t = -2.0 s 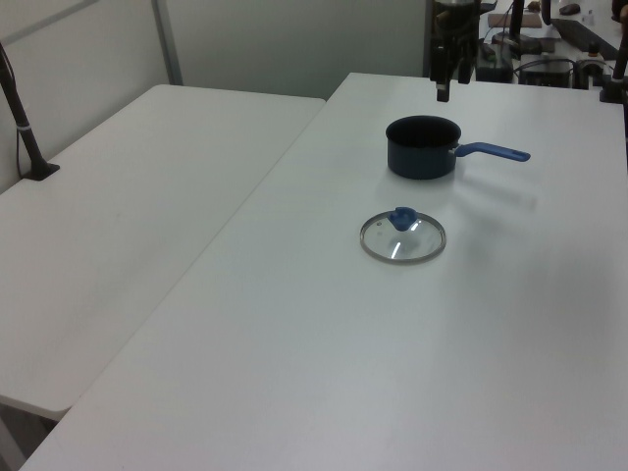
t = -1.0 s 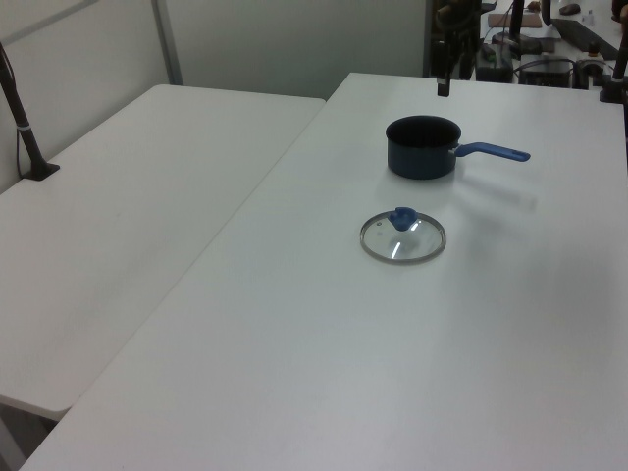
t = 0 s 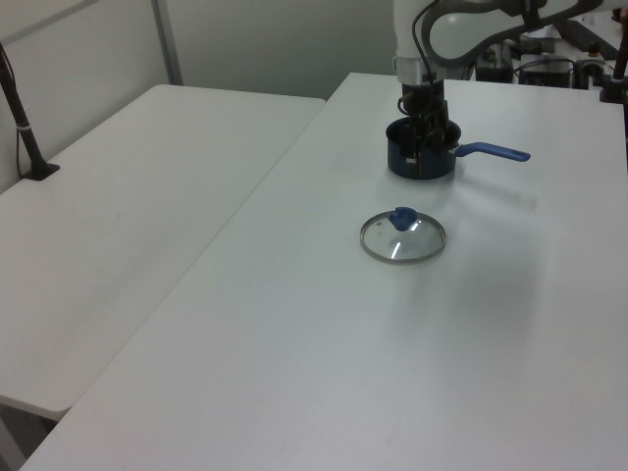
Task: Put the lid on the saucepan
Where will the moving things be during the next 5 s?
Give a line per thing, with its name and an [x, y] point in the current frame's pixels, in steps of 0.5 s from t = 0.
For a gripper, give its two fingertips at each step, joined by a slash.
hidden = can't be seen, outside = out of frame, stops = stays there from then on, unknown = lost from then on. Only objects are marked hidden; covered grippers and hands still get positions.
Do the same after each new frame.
glass lid with blue knob: [402, 235] [402, 235] [402, 235] [402, 235] [402, 235] [402, 234] [408, 202] [417, 159] [429, 119] [437, 110] [435, 115]
gripper: [436, 155]/[416, 173] [423, 172]/[398, 190] [417, 195]/[391, 214] [414, 207]/[387, 227] [414, 213]/[389, 233] [410, 218]/[392, 232] [418, 183]/[398, 196] [424, 143]/[403, 154] [443, 102]/[421, 109] [451, 97]/[428, 103] [449, 102]/[425, 108]

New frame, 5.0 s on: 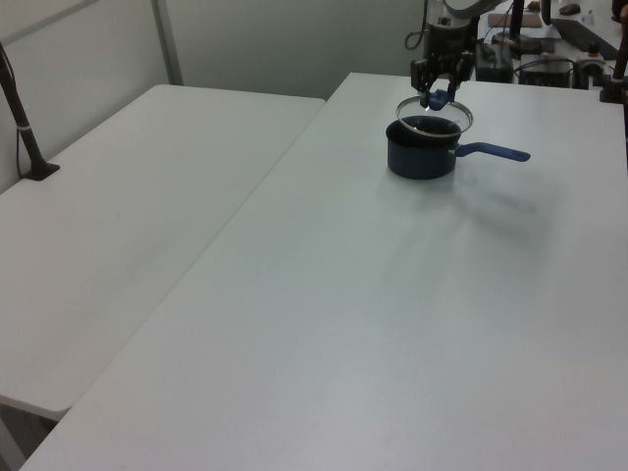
glass lid with blue knob: [435, 115] [432, 123] [428, 124] [424, 126] stops
gripper: [449, 102]/[425, 107] [446, 110]/[422, 115] [442, 112]/[418, 116] [438, 114]/[414, 117] [438, 114]/[412, 117] [436, 118]/[410, 121] [434, 115]/[408, 118] [436, 114]/[410, 117] [436, 110]/[410, 114] stops

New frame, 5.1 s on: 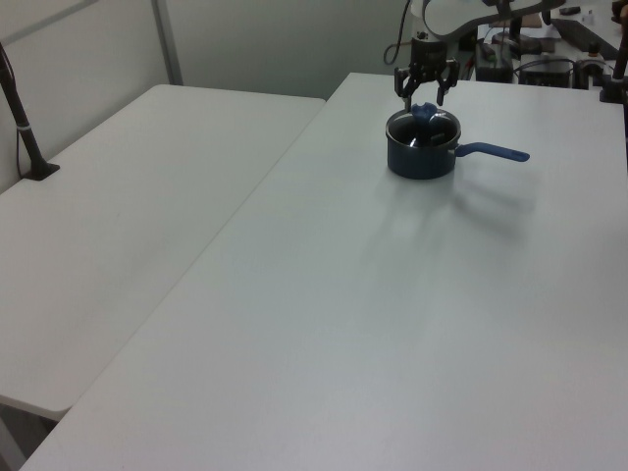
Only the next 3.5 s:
gripper: [438, 106]/[410, 111] [439, 95]/[404, 102] [441, 93]/[405, 101] [438, 91]/[406, 100] [433, 87]/[408, 101] [425, 102]/[404, 119] [464, 78]/[447, 95] [486, 76]/[472, 92]

